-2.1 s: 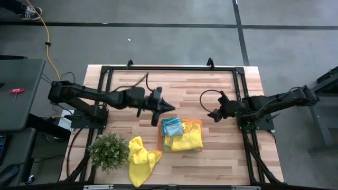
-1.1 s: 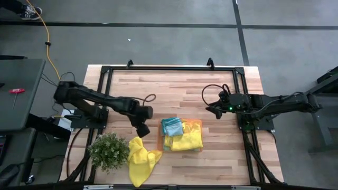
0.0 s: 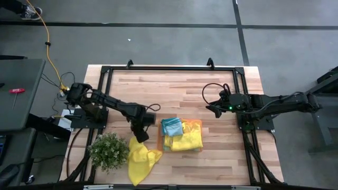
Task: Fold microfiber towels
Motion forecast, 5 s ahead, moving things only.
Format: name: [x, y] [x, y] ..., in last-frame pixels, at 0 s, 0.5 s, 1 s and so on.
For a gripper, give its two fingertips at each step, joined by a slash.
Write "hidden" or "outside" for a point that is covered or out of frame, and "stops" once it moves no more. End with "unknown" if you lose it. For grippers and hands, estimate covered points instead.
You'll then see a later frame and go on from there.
yellow microfiber towel: [142, 161] [144, 114] [154, 83] [173, 98] [170, 100] [168, 102] stops
robot's left gripper: [138, 136]/[138, 136] [141, 96]/[141, 96] [160, 69]/[160, 69] [161, 93]/[161, 93] [152, 99]/[152, 99] [140, 104]/[143, 109] [155, 104]/[159, 109] [159, 102]/[163, 106] [155, 106]/[158, 110] [155, 108]/[157, 112] [155, 109]/[156, 109]
robot's right gripper: [206, 106]/[208, 104] [207, 103]/[210, 101] [207, 103]/[210, 101] [207, 102]/[210, 100] [207, 101]/[210, 99] stops

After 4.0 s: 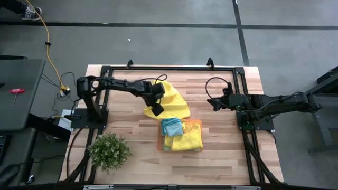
yellow microfiber towel: [167, 102] [167, 102] [167, 101] [167, 101] [167, 98] [167, 95] stops
robot's left gripper: [155, 106]/[158, 110] [155, 108]/[157, 112] [155, 109]/[156, 109] [157, 101]/[157, 101] [161, 87]/[161, 87] [164, 78]/[164, 78] [165, 75]/[165, 75] stops
robot's right gripper: [207, 100]/[211, 98] [207, 100]/[211, 98] [208, 99]/[211, 98] [208, 99]/[211, 98] [208, 97]/[212, 96] [208, 97]/[212, 96] [205, 103]/[210, 102] [202, 104]/[206, 102] [197, 107]/[201, 107] [189, 105]/[193, 105] [187, 105]/[190, 106]

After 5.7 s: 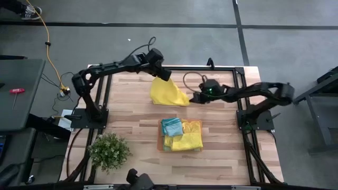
yellow microfiber towel: [167, 93] [174, 69] [174, 53] [174, 75] [173, 90] [173, 94] [172, 93] [172, 91] [173, 90] stops
robot's left gripper: [165, 74]/[165, 74] [154, 51]/[154, 51] [144, 33]/[144, 33] [146, 57]/[146, 57] [149, 95]/[149, 95] [145, 101]/[145, 101] [149, 85]/[149, 85] [151, 87]/[151, 87] [152, 77]/[152, 77] [151, 76]/[151, 76] [151, 74]/[151, 74]
robot's right gripper: [189, 101]/[189, 101] [198, 69]/[198, 69] [206, 43]/[206, 43] [204, 66]/[204, 66] [201, 105]/[201, 105] [196, 110]/[196, 110] [197, 99]/[197, 99] [196, 89]/[196, 89] [197, 82]/[197, 82] [195, 81]/[195, 81] [195, 79]/[195, 79]

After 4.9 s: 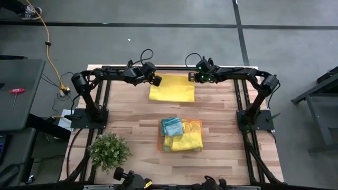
robot's left gripper: [151, 74]/[151, 74] [151, 74]/[151, 74] [151, 74]/[151, 74] [148, 71]/[150, 72] [150, 71]/[154, 74] [153, 73]/[157, 75] [153, 74]/[158, 76] [157, 86]/[158, 89] [154, 94]/[154, 94] [151, 100]/[151, 100] [150, 102]/[150, 102]
robot's right gripper: [195, 79]/[195, 79] [195, 78]/[195, 78] [195, 78]/[195, 78] [195, 77]/[195, 77] [195, 77]/[195, 77] [195, 75]/[197, 75] [197, 71]/[204, 71] [197, 77]/[204, 76] [197, 77]/[203, 76] [196, 81]/[202, 80] [188, 98]/[193, 95]

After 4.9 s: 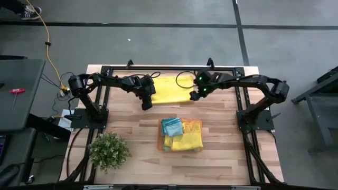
yellow microfiber towel: [172, 89] [171, 90] [171, 91] [170, 92] [171, 93] [171, 96] stops
robot's left gripper: [150, 102]/[150, 102] [150, 102]/[150, 102] [150, 103]/[150, 103] [150, 105]/[150, 105] [151, 104]/[151, 104] [151, 106]/[151, 106] [149, 100]/[149, 100] [153, 104]/[152, 108] [151, 107]/[150, 112] [150, 108]/[150, 111] [150, 108]/[150, 109]
robot's right gripper: [191, 99]/[196, 96] [188, 97]/[189, 97] [193, 104]/[193, 104] [188, 102]/[188, 102] [191, 101]/[191, 101] [191, 108]/[191, 108] [194, 97]/[194, 97] [196, 98]/[196, 98] [196, 97]/[196, 97] [194, 104]/[194, 104] [192, 112]/[191, 107]

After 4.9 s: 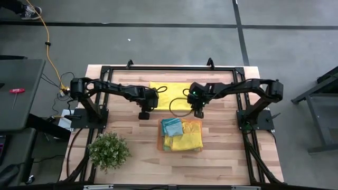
robot's left gripper: [150, 108]/[150, 109] [150, 109]/[150, 109] [150, 109]/[150, 109] [150, 108]/[150, 109] [150, 109]/[150, 109] [151, 102]/[151, 102] [154, 91]/[154, 91] [154, 89]/[154, 89] [153, 86]/[154, 87] [150, 80]/[153, 84] [147, 91]/[152, 92]
robot's right gripper: [191, 110]/[191, 108] [192, 111]/[191, 105] [193, 111]/[193, 107] [193, 111]/[192, 109] [195, 106]/[195, 106] [195, 103]/[195, 103] [195, 95]/[195, 95] [195, 92]/[195, 92] [194, 89]/[197, 88] [192, 81]/[197, 78] [193, 81]/[198, 78]

